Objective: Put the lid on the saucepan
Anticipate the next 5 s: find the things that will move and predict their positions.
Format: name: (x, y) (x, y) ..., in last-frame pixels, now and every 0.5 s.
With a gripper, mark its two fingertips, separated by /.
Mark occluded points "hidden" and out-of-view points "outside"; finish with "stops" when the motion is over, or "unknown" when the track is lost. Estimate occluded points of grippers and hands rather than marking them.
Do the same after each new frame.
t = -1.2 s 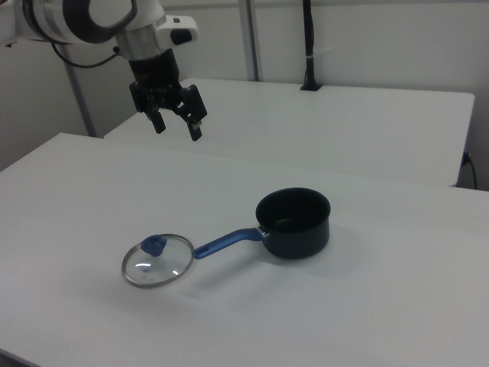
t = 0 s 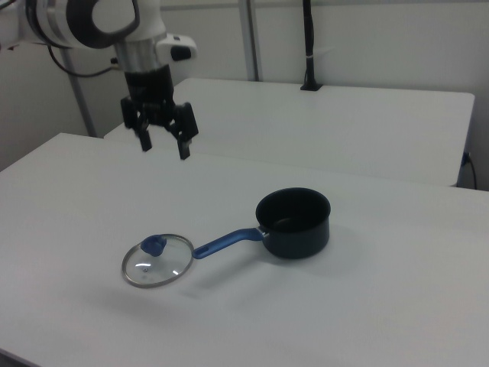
glass lid with blue knob: (158, 260) (158, 260) (158, 260) (158, 259) (157, 258) (172, 228) (188, 196) (218, 177) (265, 187) (279, 202) (284, 205)
gripper: (186, 157)/(151, 150) (171, 217)/(139, 208) (161, 255)/(137, 242) (163, 253)/(143, 236) (164, 253)/(150, 239) (162, 247)/(148, 236) (159, 189)/(142, 180) (227, 172)/(212, 160) (274, 182)/(264, 168) (287, 198)/(277, 184) (292, 201)/(281, 185)

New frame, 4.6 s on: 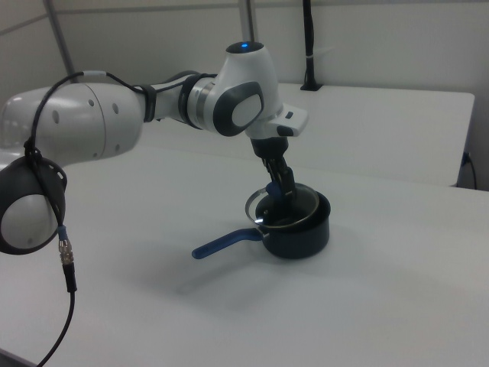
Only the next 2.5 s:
gripper: (289, 199)/(279, 185) (294, 203)/(282, 184) (296, 179)/(284, 158) (247, 146)/(235, 126) (187, 150)/(168, 135) (185, 146)/(158, 136)

